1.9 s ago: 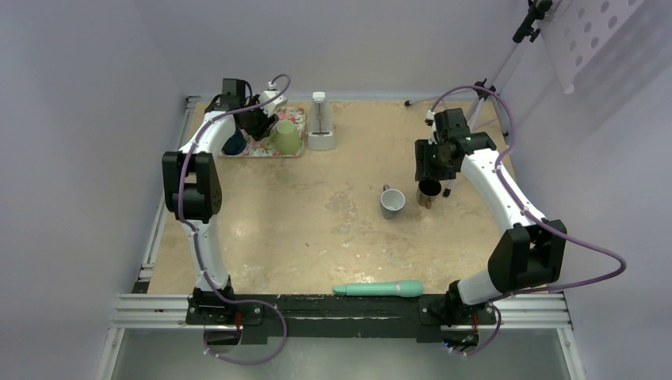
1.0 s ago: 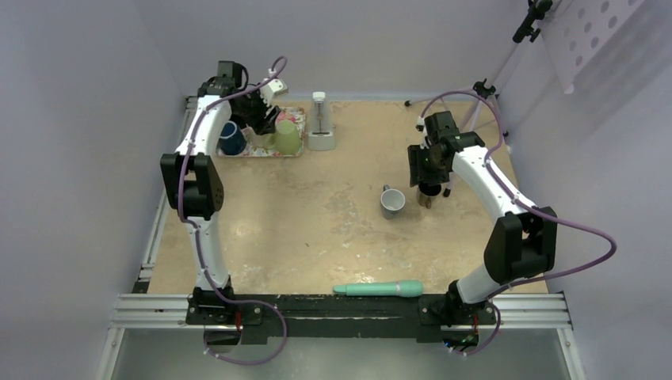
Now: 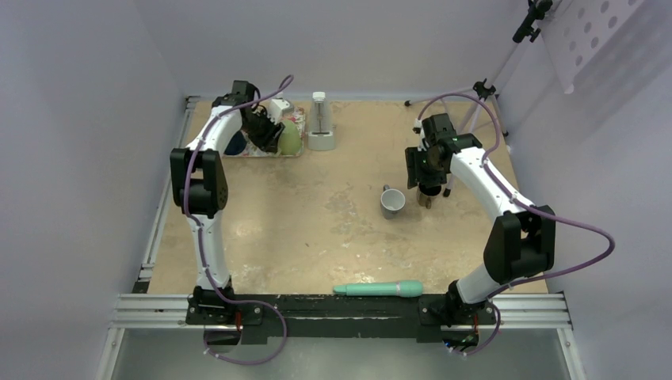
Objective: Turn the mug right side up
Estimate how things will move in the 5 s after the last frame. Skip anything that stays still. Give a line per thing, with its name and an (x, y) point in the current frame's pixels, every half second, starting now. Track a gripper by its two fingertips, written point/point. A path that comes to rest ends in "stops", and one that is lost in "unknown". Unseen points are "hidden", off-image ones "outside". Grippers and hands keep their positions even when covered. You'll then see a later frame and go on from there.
light green mug: (287, 138) (287, 138) (287, 138) (285, 131) (288, 112) (297, 103) (311, 108) (343, 107) (414, 121) (420, 150) (420, 150)
robot's left gripper: (270, 144)/(277, 151) (275, 145)/(279, 148) (274, 153)/(277, 154) (275, 152)/(277, 152) (277, 133)/(279, 134) (289, 126)/(290, 126) (306, 136)/(307, 136) (294, 137)/(309, 141) (266, 131)/(288, 145) (252, 136)/(275, 153) (249, 126)/(275, 137)
robot's right gripper: (409, 186)/(425, 185) (408, 186)/(423, 185) (407, 186)/(422, 185) (400, 179)/(417, 177) (373, 151)/(397, 148) (332, 122)/(347, 120) (310, 114)/(313, 115) (321, 114)/(322, 114) (409, 115)/(412, 116) (406, 152)/(408, 152) (401, 147)/(416, 147)

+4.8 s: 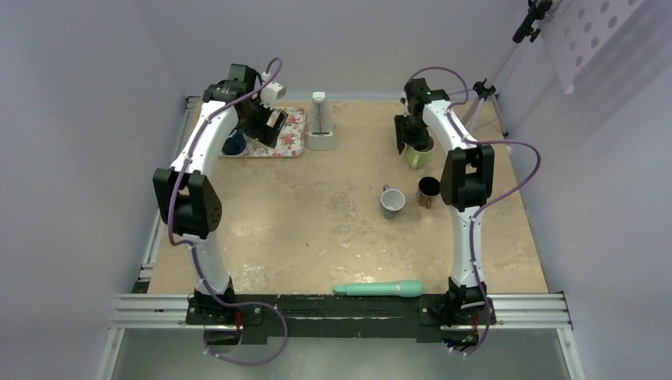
robot's left gripper: (249, 132)/(274, 145) (249, 115)/(275, 123) (255, 123)/(272, 133) (258, 134)/(268, 148) (265, 124)/(279, 139) (265, 110)/(285, 125) (268, 115)/(279, 129) (269, 131)/(273, 143) (271, 133)/(276, 151) (276, 103)/(286, 128) (280, 110)/(290, 133)
robot's right gripper: (401, 152)/(414, 151) (404, 138)/(422, 137) (395, 144)/(414, 142) (399, 146)/(417, 144) (400, 153)/(418, 150) (401, 160)/(419, 158) (401, 164)/(419, 161) (402, 169)/(420, 166) (402, 167)/(421, 164) (402, 142)/(430, 137) (401, 138)/(430, 132)

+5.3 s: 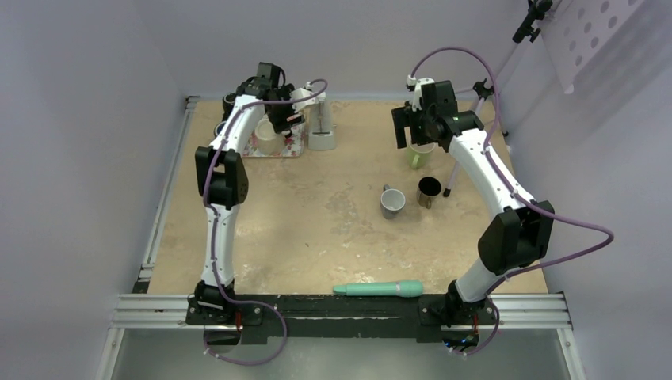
cream mug with dark rim: (268, 136) (266, 136) (263, 136) (259, 137) (258, 138) (257, 139) (259, 136) (264, 130) (278, 124) (307, 129) (437, 162)
robot's left gripper: (282, 110)/(288, 130) (277, 116)/(286, 134) (267, 120)/(276, 136) (279, 107)/(291, 123) (271, 125)/(277, 140) (272, 130)/(273, 132) (263, 116)/(265, 117) (268, 103)/(271, 104) (283, 98)/(285, 98) (263, 98)/(287, 106) (235, 112)/(263, 124)
robot's right gripper: (400, 140)/(429, 134) (400, 141)/(429, 135) (400, 145)/(429, 138) (399, 145)/(428, 139) (399, 147)/(428, 140) (400, 147)/(428, 141) (354, 142)/(377, 137) (300, 140)/(314, 139) (281, 126)/(285, 125) (295, 131)/(296, 130) (427, 160)/(428, 160)

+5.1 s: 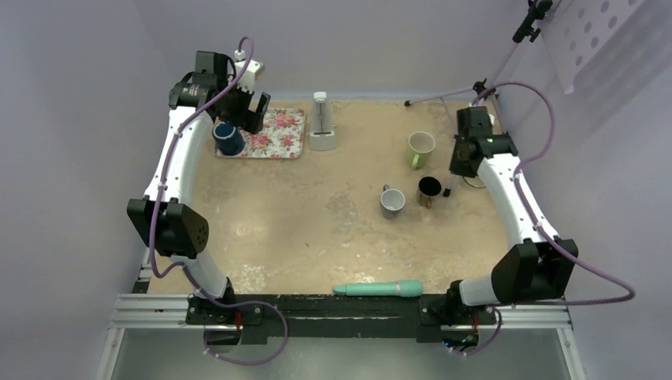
cream mug with dark rim: (475, 171) (498, 188) stops
dark blue mug: (229, 139) (229, 139) (229, 139) (230, 139) (232, 140) hidden (283, 136) (285, 136) (287, 133) (272, 133) (264, 149)
robot's left gripper: (233, 114)/(261, 127) (221, 121)/(249, 133) (210, 119)/(236, 129) (227, 124)/(243, 132) (245, 135)/(254, 145) (258, 150)/(266, 161) (261, 128)/(273, 138) (264, 120)/(282, 125) (284, 139)/(290, 138) (277, 140)/(278, 140) (252, 161)/(252, 162)
robot's right gripper: (460, 172)/(461, 172) (489, 192)/(490, 192) (474, 181)/(487, 188) (481, 170)/(495, 178) (480, 160)/(495, 167) (480, 159)/(495, 166) (478, 158)/(494, 165) (477, 158)/(493, 165) (477, 160)/(493, 166) (476, 162)/(493, 168) (413, 121)/(432, 119)

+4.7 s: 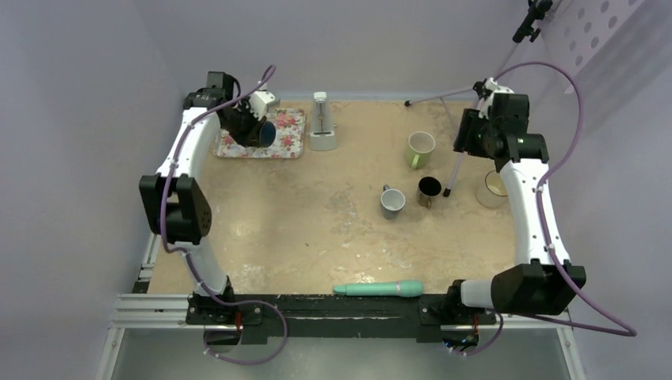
dark blue mug: (261, 133) (267, 163) (271, 169) (275, 169) (285, 168) (346, 147) (366, 163) stops
large black mug with pale interior: (249, 110) (249, 110) (249, 110) (249, 110) (249, 110) hidden hidden (251, 118) (251, 118) (251, 120) (245, 135)
robot's left gripper: (259, 143)/(259, 144) (253, 179)/(252, 180) (251, 176)/(250, 177) (255, 168)/(254, 169) (273, 159)/(253, 175) (270, 128)/(259, 162) (247, 121)/(266, 141) (235, 133)/(257, 138) (242, 129)/(259, 131) (251, 133)/(254, 133) (240, 153)/(248, 153)
robot's right gripper: (456, 144)/(475, 147) (371, 99)/(392, 93) (278, 153)/(298, 138) (270, 163)/(286, 153) (289, 161)/(290, 161) (358, 142)/(359, 142) (375, 158)/(377, 158) (373, 161)/(382, 160) (374, 148)/(387, 147) (379, 151)/(392, 151) (382, 149)/(396, 148)

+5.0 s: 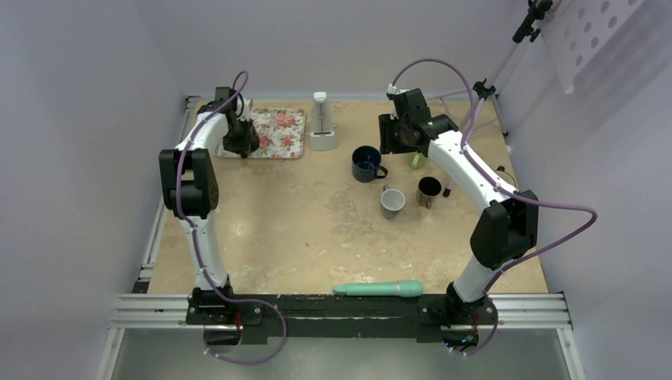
large black mug with pale interior: (245, 136) (247, 131) (255, 87) (280, 69) (298, 75) (302, 82) (334, 96) (409, 126) (461, 188) (472, 207) (472, 207)
robot's left gripper: (239, 152)/(248, 153) (242, 145)/(245, 145) (251, 112)/(255, 111) (283, 89)/(285, 89) (297, 104)/(299, 103) (298, 107)/(300, 107) (308, 112)/(310, 111) (264, 112)/(290, 121) (251, 122)/(280, 132) (248, 126)/(277, 136) (251, 156)/(276, 172)
robot's right gripper: (382, 149)/(396, 148) (385, 155)/(398, 153) (350, 139)/(373, 136) (309, 101)/(323, 93) (295, 94)/(306, 89) (319, 89)/(333, 89) (307, 89)/(307, 88) (397, 108)/(399, 108) (459, 195)/(462, 196) (445, 198)/(470, 209) (466, 132)/(500, 141)

